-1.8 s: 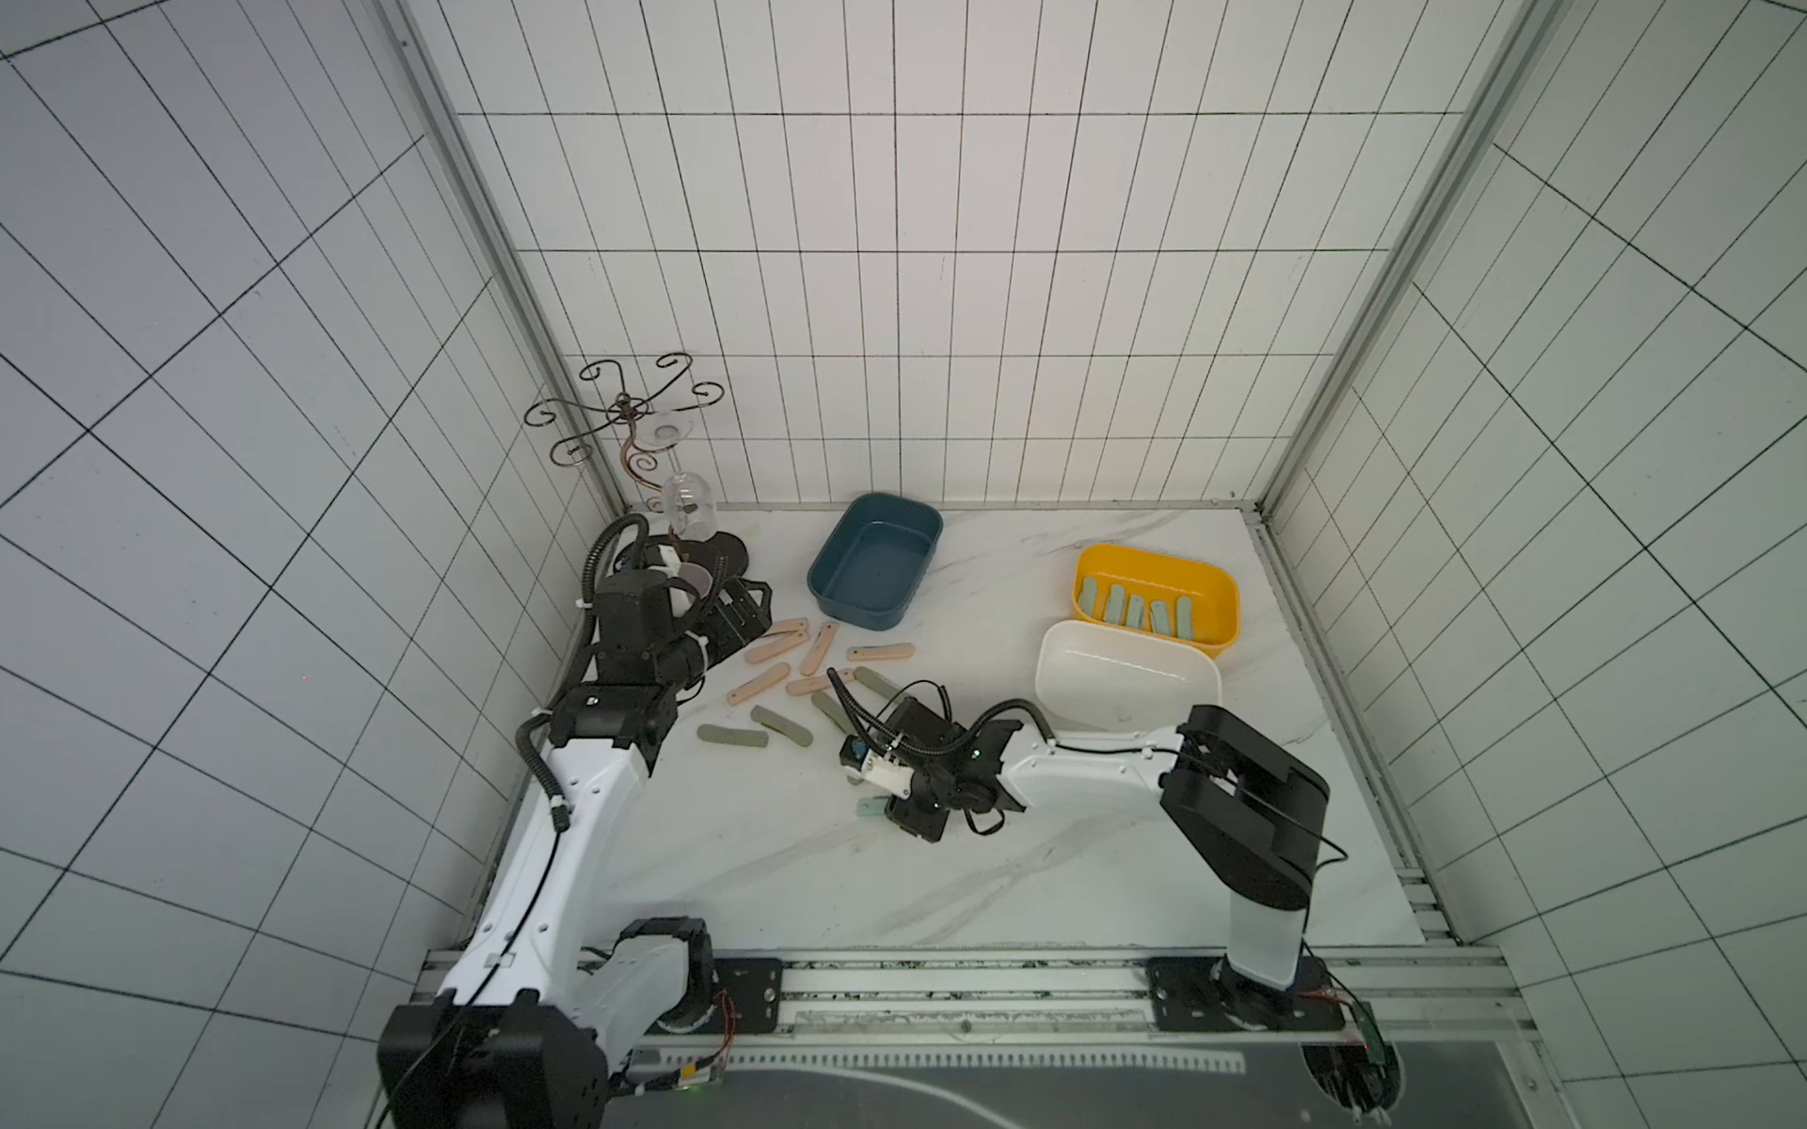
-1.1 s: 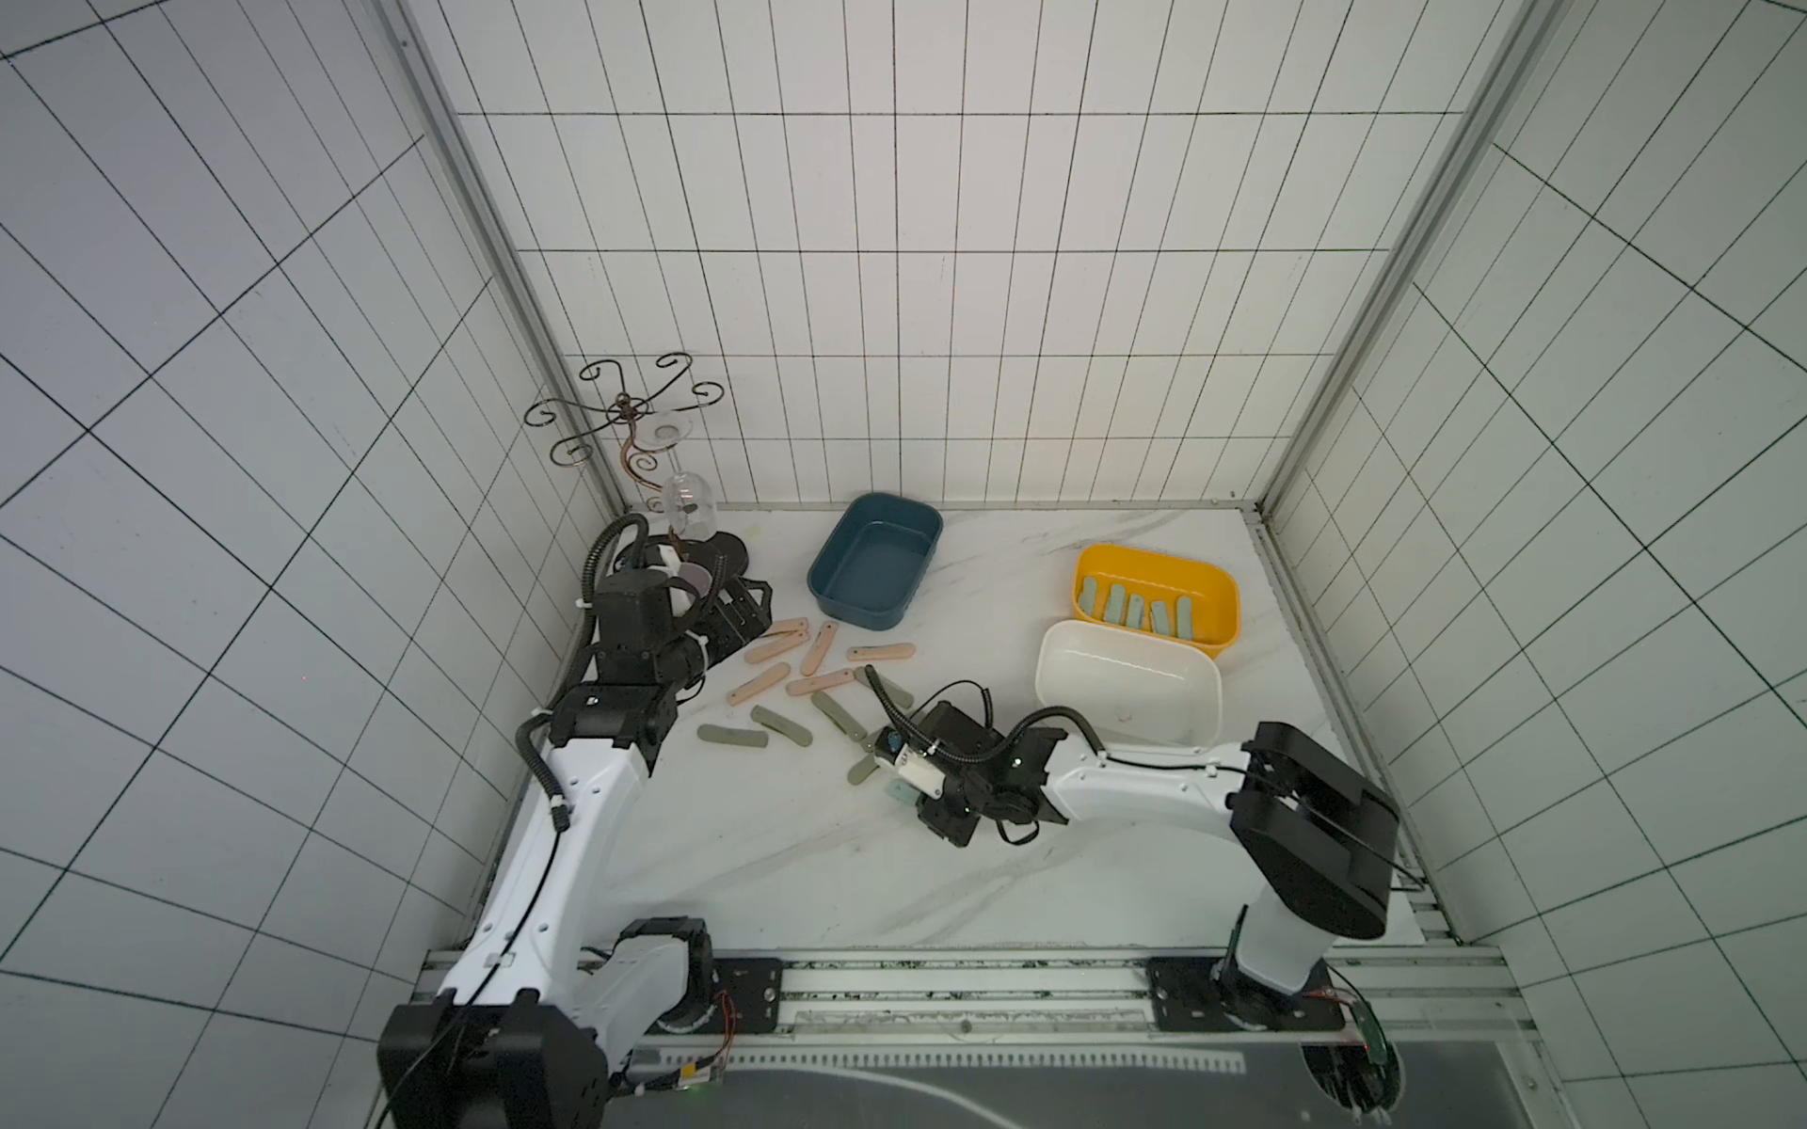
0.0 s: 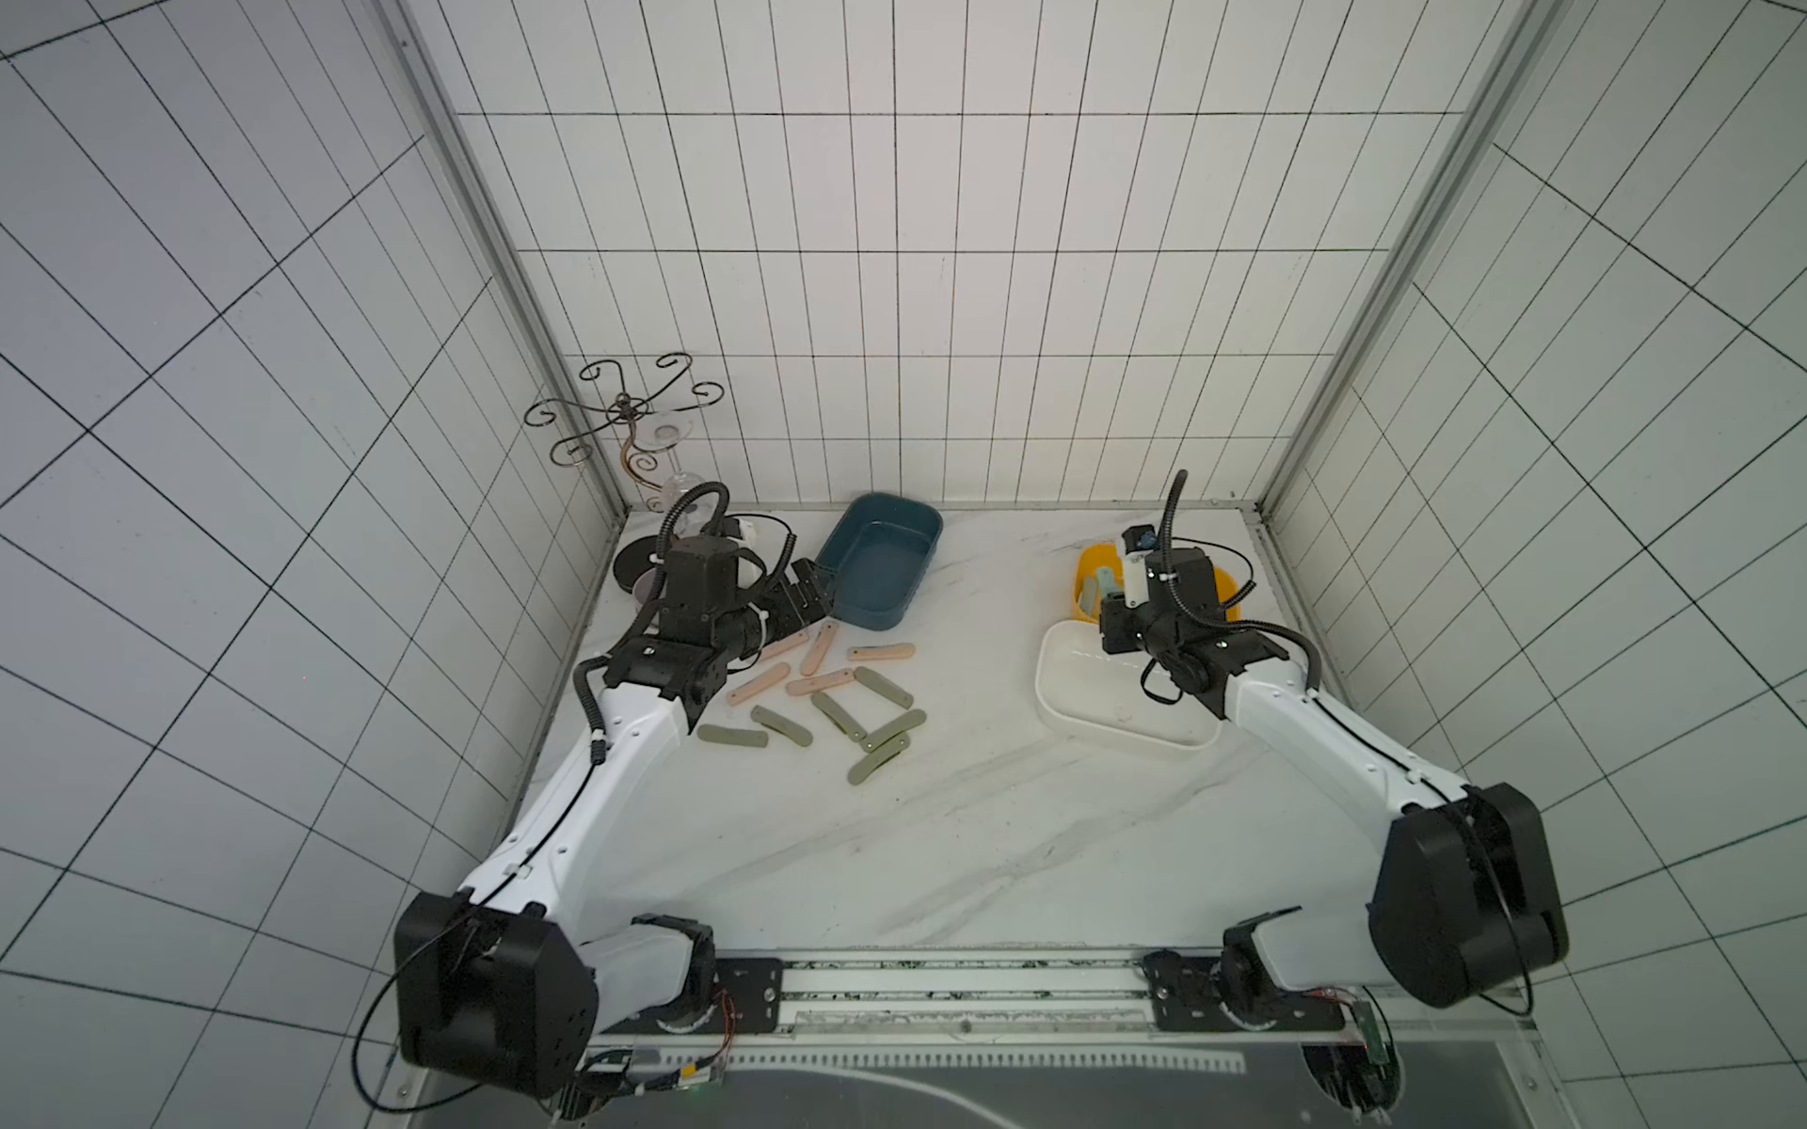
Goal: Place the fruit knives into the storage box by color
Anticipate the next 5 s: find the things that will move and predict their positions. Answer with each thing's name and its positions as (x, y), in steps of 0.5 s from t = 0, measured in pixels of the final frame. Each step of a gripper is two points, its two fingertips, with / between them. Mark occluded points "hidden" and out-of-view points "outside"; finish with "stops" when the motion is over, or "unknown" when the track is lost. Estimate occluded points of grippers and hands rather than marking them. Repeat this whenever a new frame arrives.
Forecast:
mint green fruit knife: (1112, 601) hidden hidden hidden hidden hidden (1203, 615) stops
robot's left gripper: (783, 606)/(836, 577) (790, 606)/(843, 578) (798, 613)/(851, 585) (801, 615)/(853, 587) (804, 612)/(855, 584) (806, 609)/(857, 580) (805, 609)/(856, 580) (789, 606)/(838, 575) (736, 625)/(784, 588) (726, 646)/(775, 608) (716, 653)/(765, 612)
robot's right gripper: (1103, 605)/(1121, 603) (1164, 587)/(1181, 592) (1195, 572)/(1212, 578) (1201, 584)/(1218, 589) (1208, 590)/(1225, 595) (1211, 597)/(1229, 602) (1206, 598)/(1230, 605) (1148, 549)/(1176, 555) (982, 582)/(1020, 576) (871, 740)/(903, 717) (859, 771)/(886, 741)

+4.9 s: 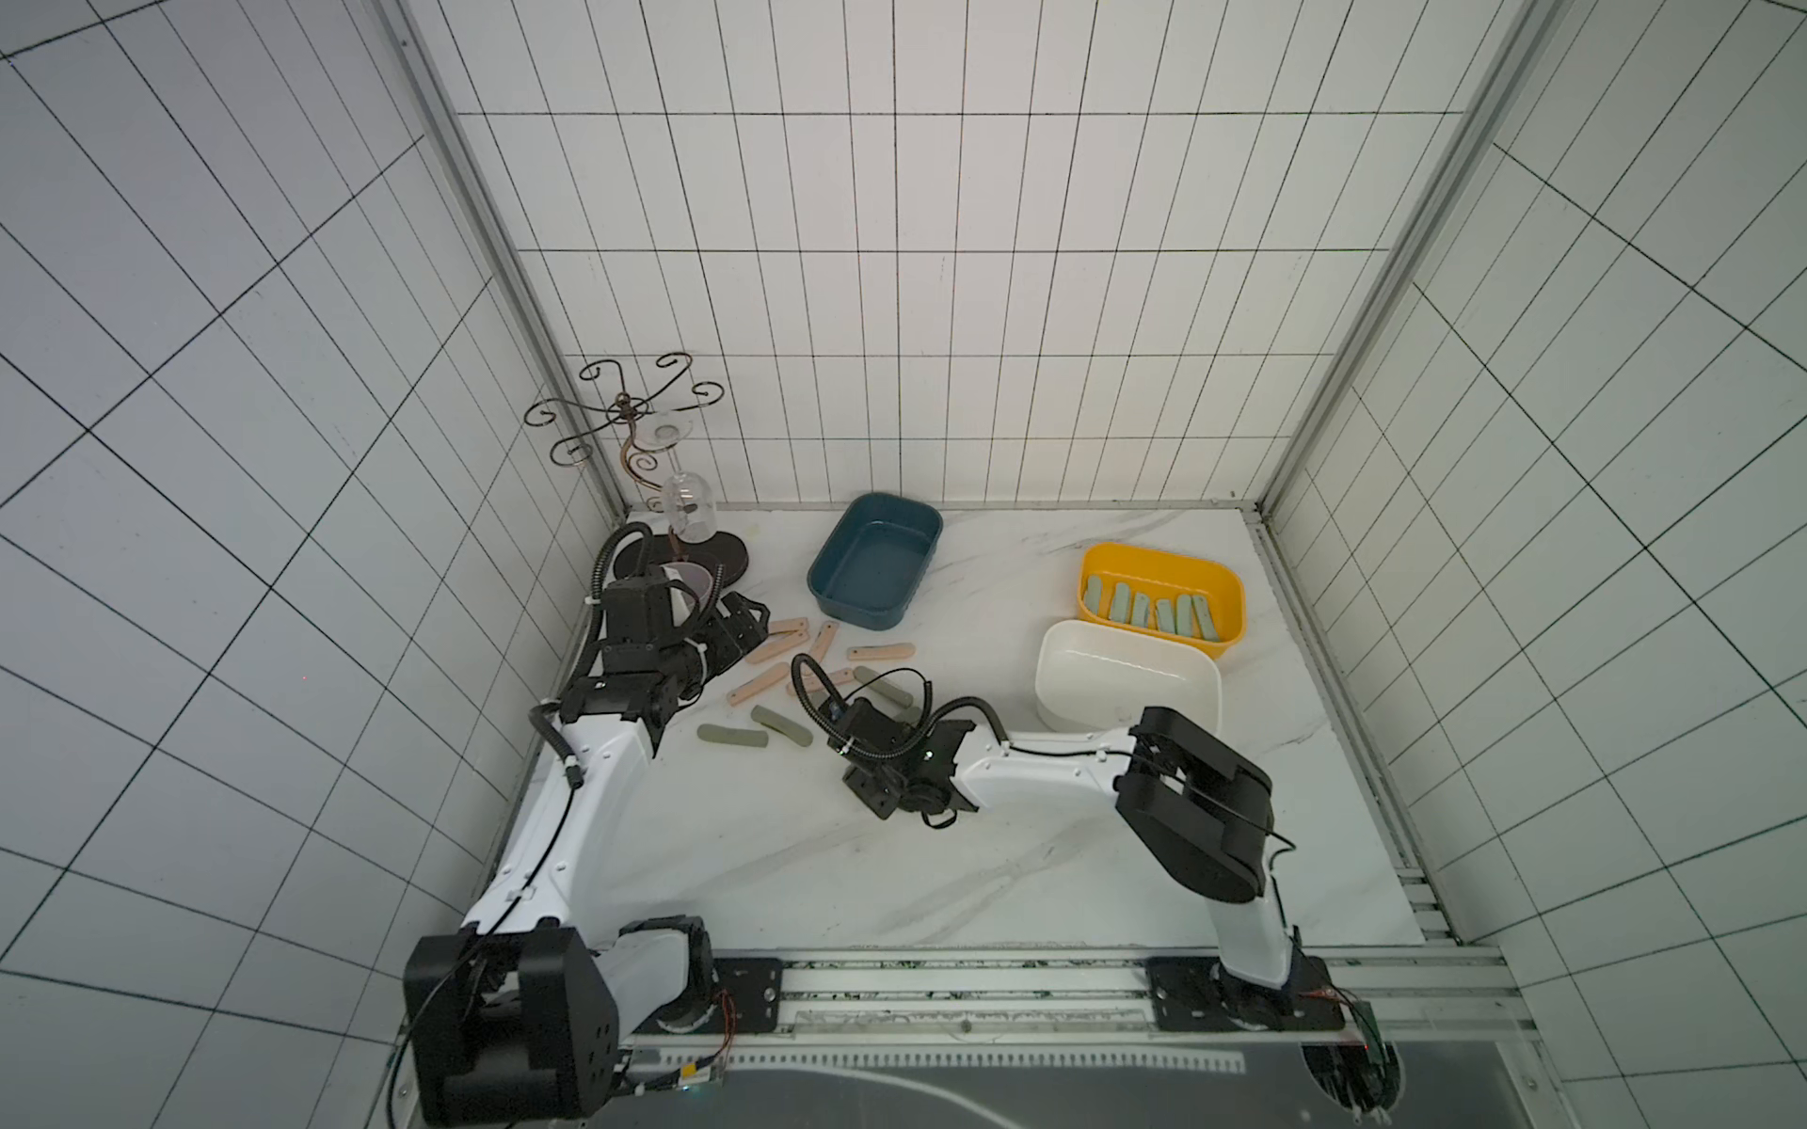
robot's right gripper: (862, 777)/(890, 747) (849, 755)/(878, 726) (838, 753)/(866, 725) (860, 753)/(888, 726) (861, 751)/(889, 725) (857, 753)/(885, 728) (881, 764)/(908, 739) (891, 770)/(927, 742) (886, 783)/(927, 754) (885, 769)/(925, 736) (879, 727)/(916, 700)

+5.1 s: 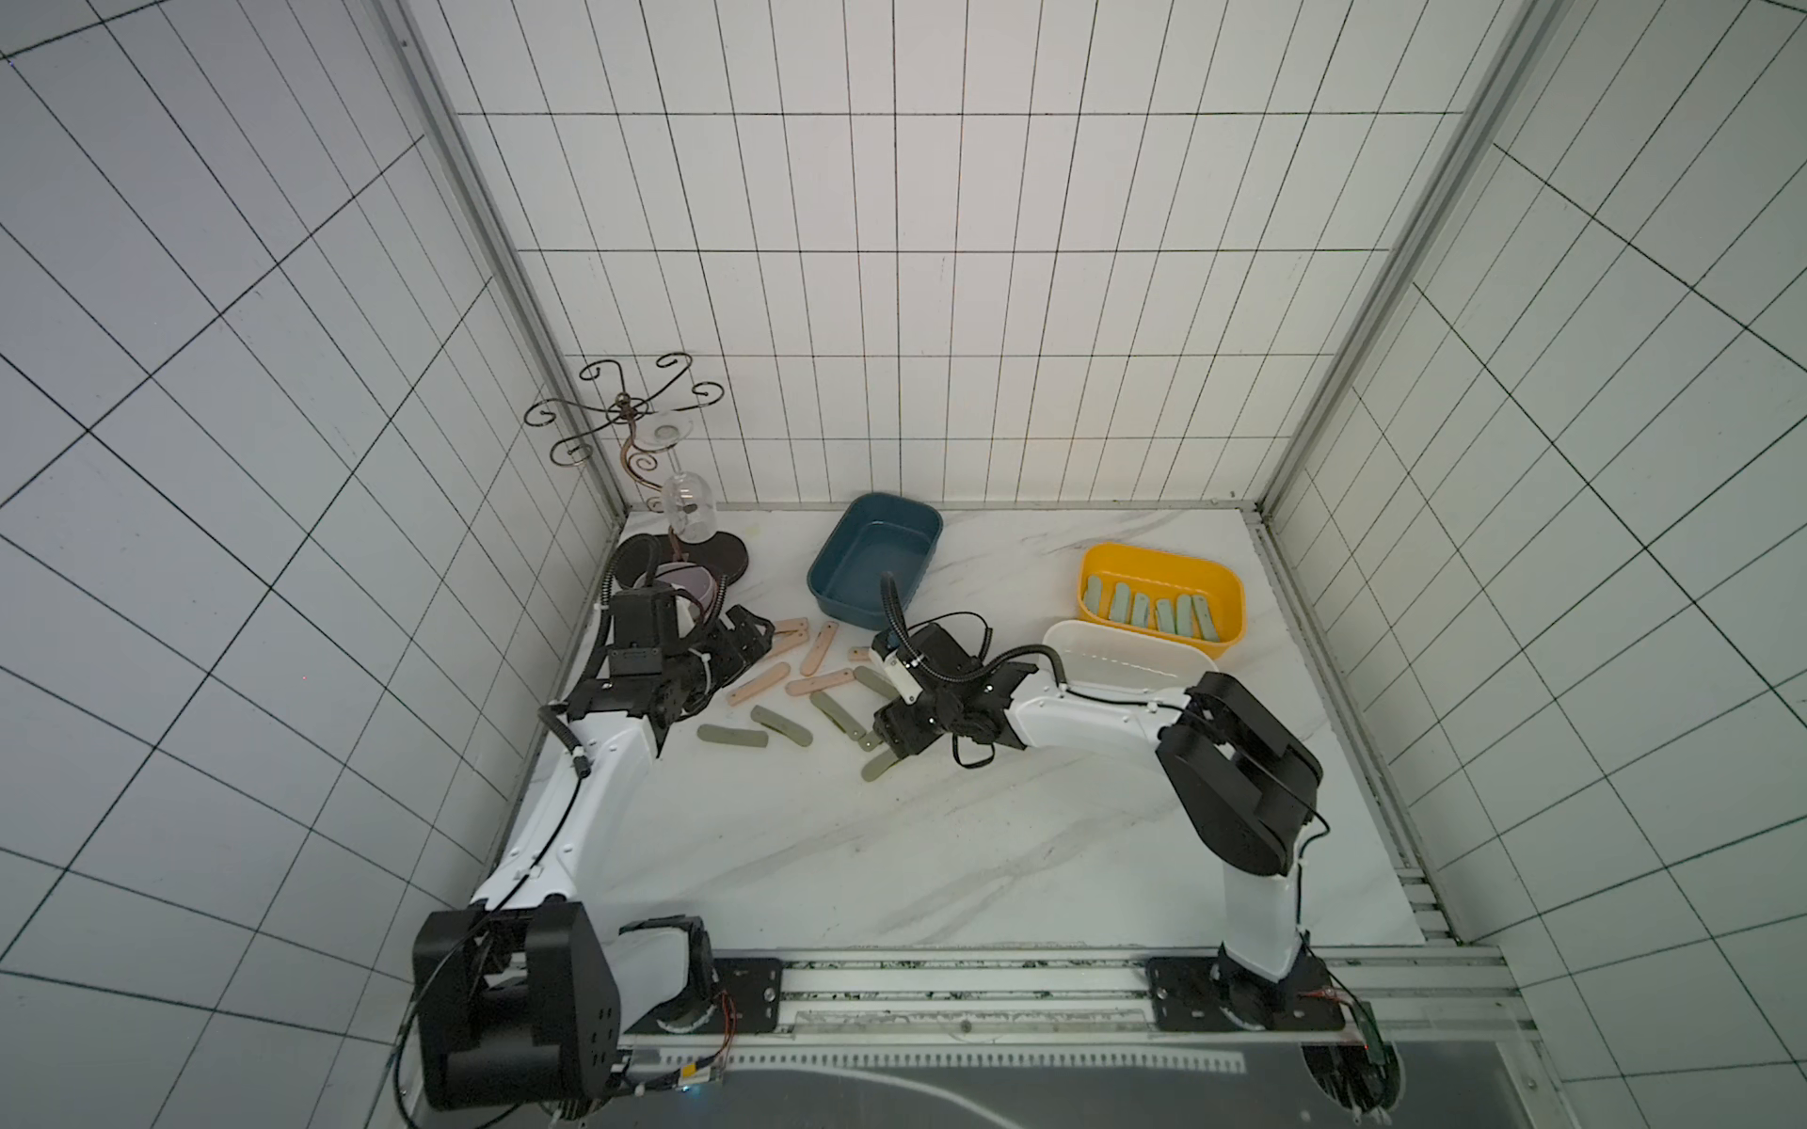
olive green fruit knife: (889, 756) (889, 756) (889, 754) (889, 762) (885, 769) (879, 773) (884, 770) (922, 728) (1024, 666) (1073, 673) (1068, 685)
robot's left gripper: (724, 669)/(770, 627) (724, 668)/(770, 626) (723, 667)/(770, 625) (723, 667)/(770, 625) (724, 669)/(770, 626) (724, 669)/(770, 626) (724, 669)/(769, 626) (726, 667)/(771, 624) (762, 658)/(810, 620) (780, 654)/(830, 619) (784, 655)/(834, 620)
robot's right gripper: (875, 731)/(912, 704) (861, 734)/(896, 710) (876, 754)/(910, 732) (881, 786)/(912, 763) (878, 790)/(910, 763) (870, 783)/(896, 757) (874, 776)/(887, 763) (897, 759)/(910, 748) (1028, 640)/(1045, 639) (1073, 664)/(1088, 671) (1063, 680)/(1081, 690)

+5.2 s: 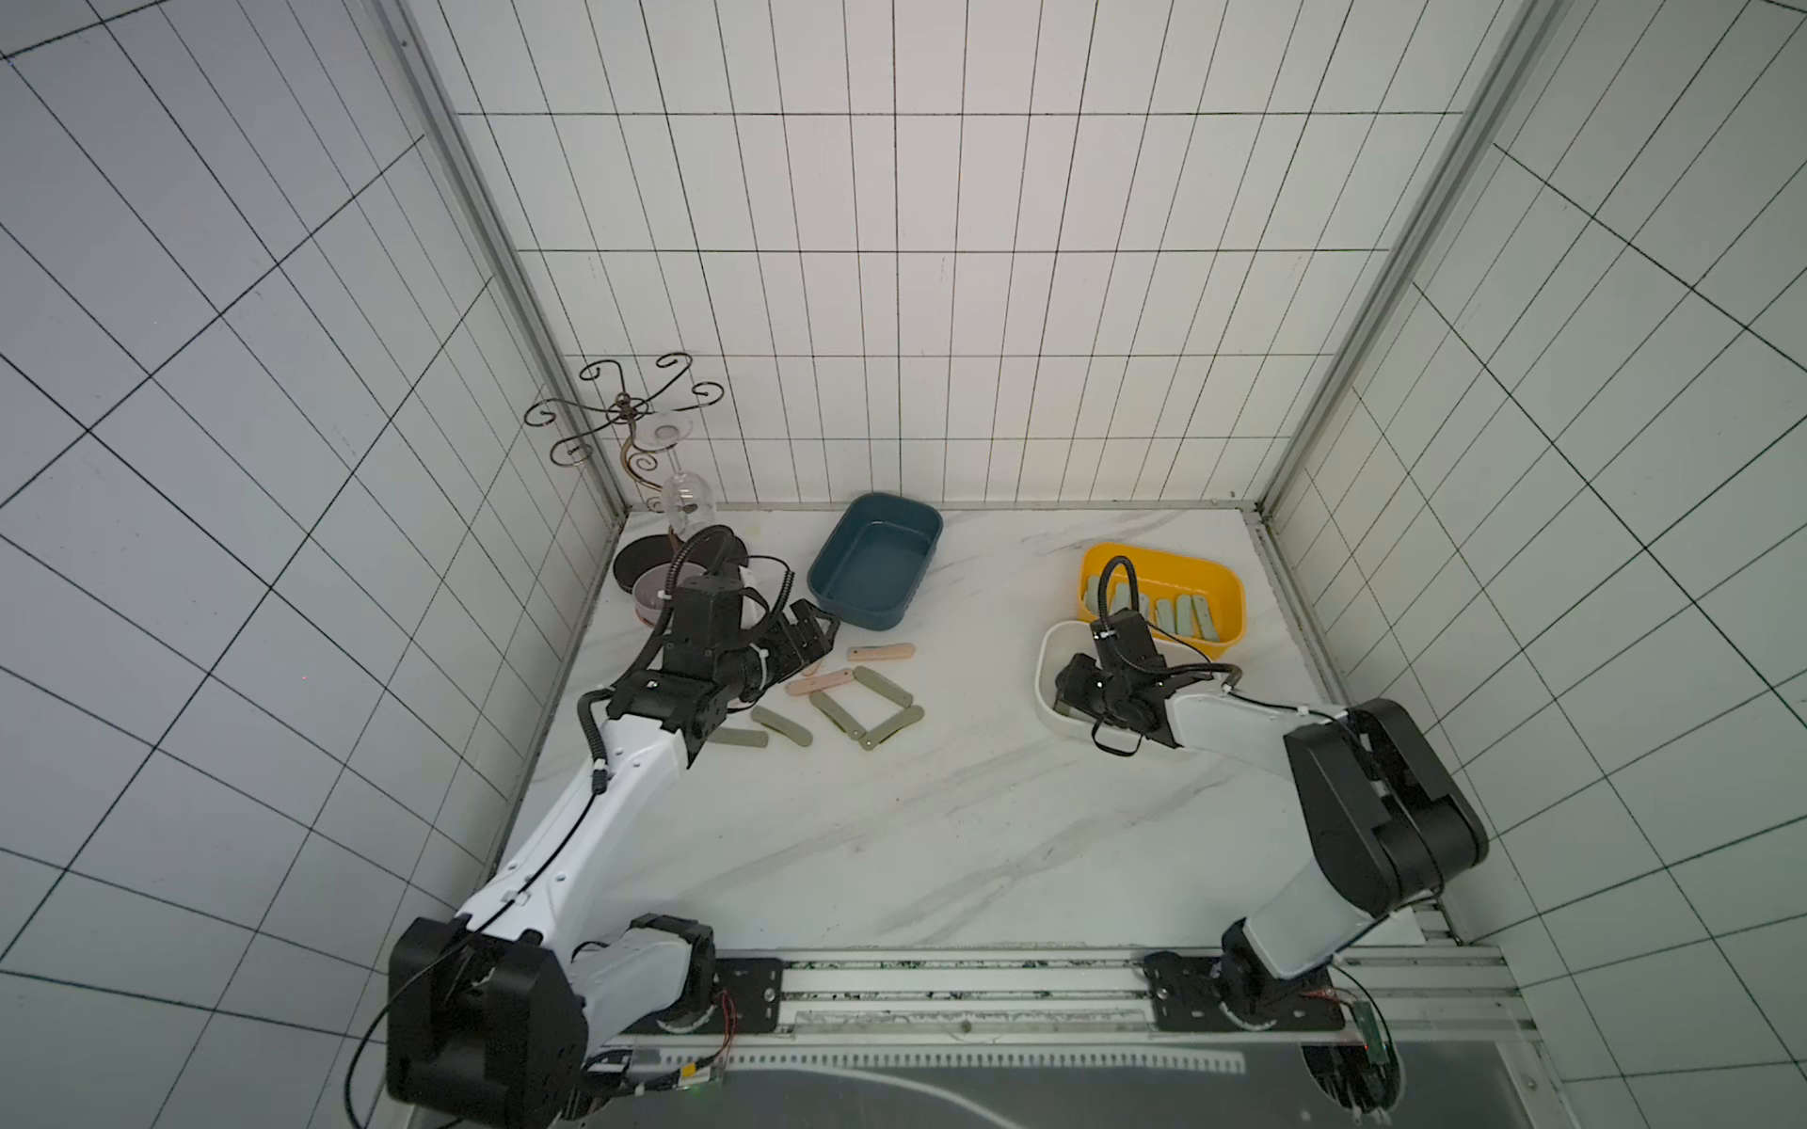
robot's left gripper: (785, 655)/(836, 621) (779, 656)/(831, 621) (740, 647)/(791, 609) stops
robot's right gripper: (1060, 678)/(1084, 691) (1044, 652)/(1074, 663) (916, 663)/(948, 651) (882, 703)/(908, 677) (875, 702)/(897, 676) (872, 698)/(887, 679) (873, 695)/(883, 683) (868, 664)/(878, 653) (873, 668)/(898, 642) (880, 694)/(904, 668) (884, 696)/(905, 672)

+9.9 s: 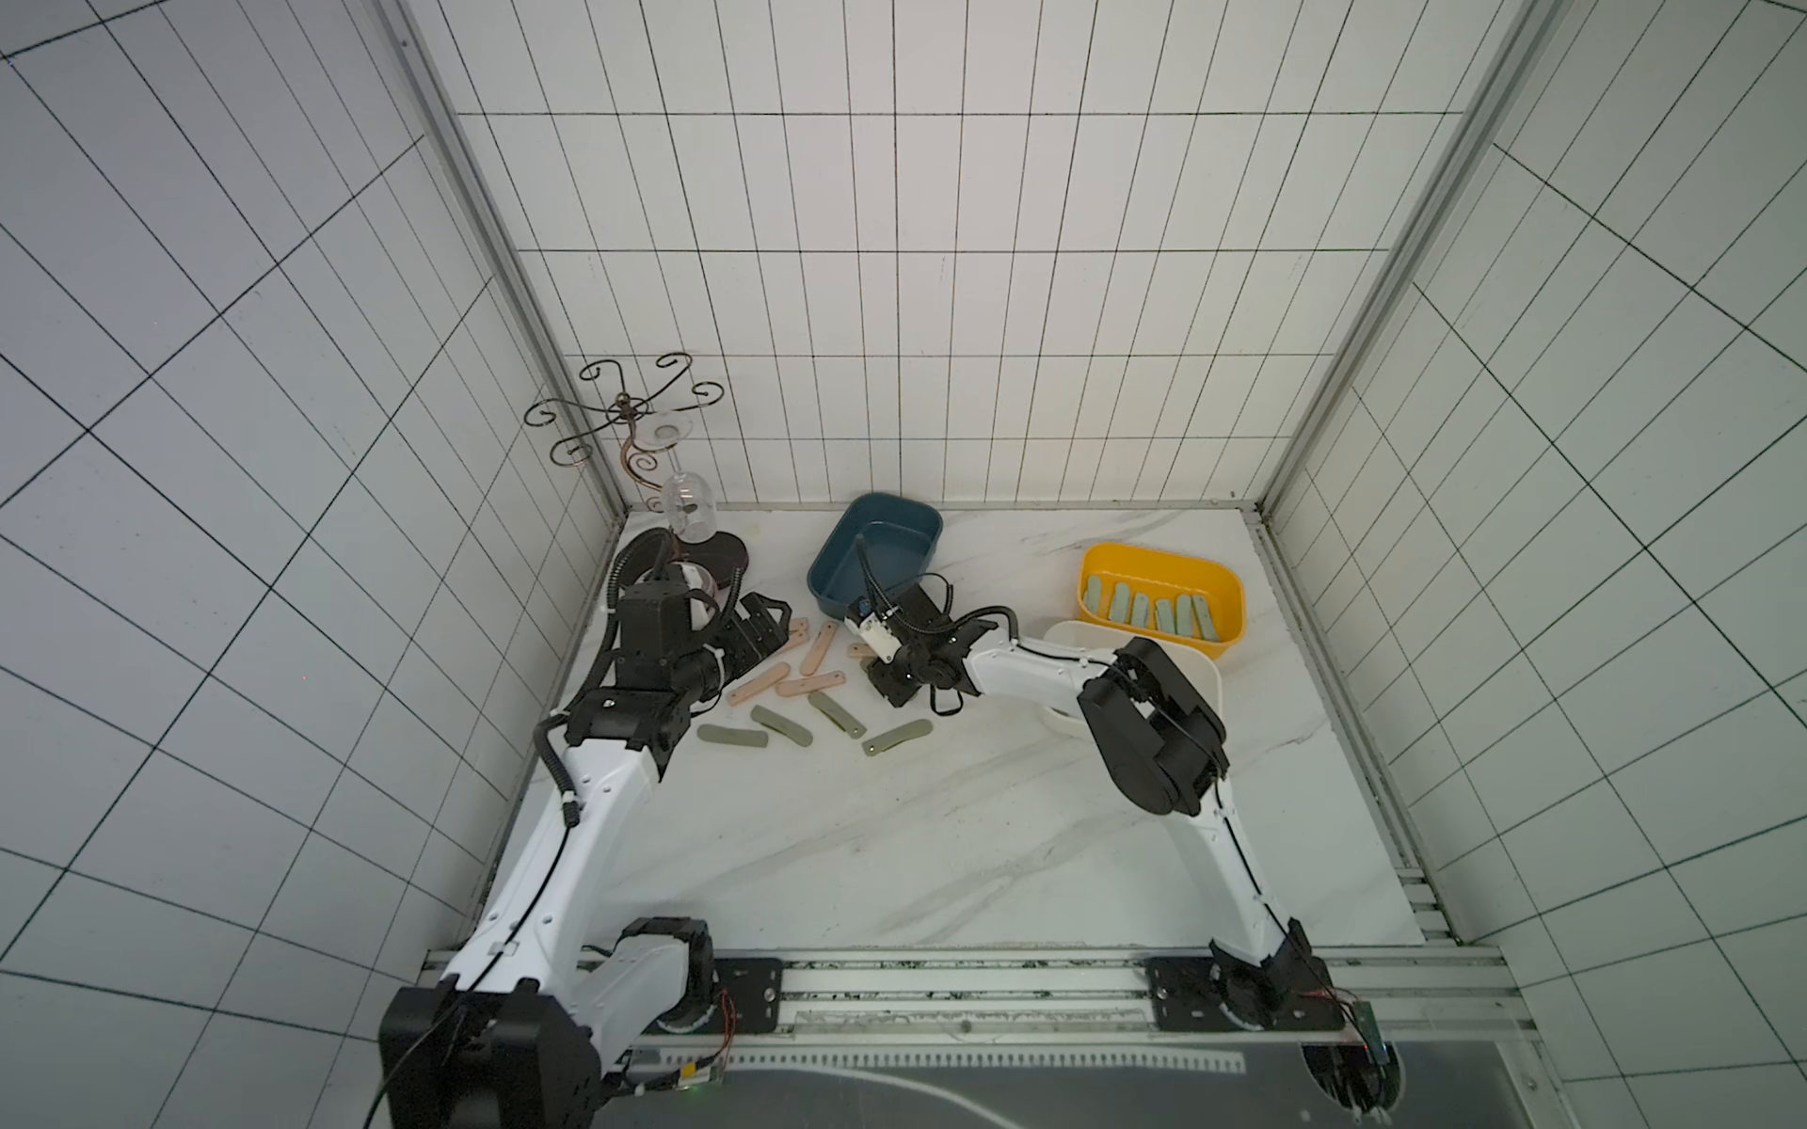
olive green fruit knife: (887, 677) (884, 677) (887, 658) (946, 629) (1069, 627) (1095, 673) (1092, 692) (1088, 694) hidden hidden hidden
robot's left gripper: (738, 647)/(786, 608) (738, 648)/(787, 609) (738, 648)/(787, 609) (741, 648)/(790, 609) (765, 650)/(815, 614) (771, 648)/(821, 613) (772, 648)/(822, 614) (773, 649)/(824, 614) (772, 673)/(828, 643) (755, 741)/(820, 716) (752, 743)/(816, 717)
robot's right gripper: (871, 681)/(886, 666) (867, 680)/(878, 670) (864, 655)/(875, 644) (930, 618)/(943, 609) (1065, 621)/(1080, 619) (1090, 661)/(1104, 664) (1089, 673)/(1104, 680) (1088, 662)/(1113, 673) (1009, 665)/(1041, 665) (921, 719)/(950, 699) (895, 726)/(921, 705)

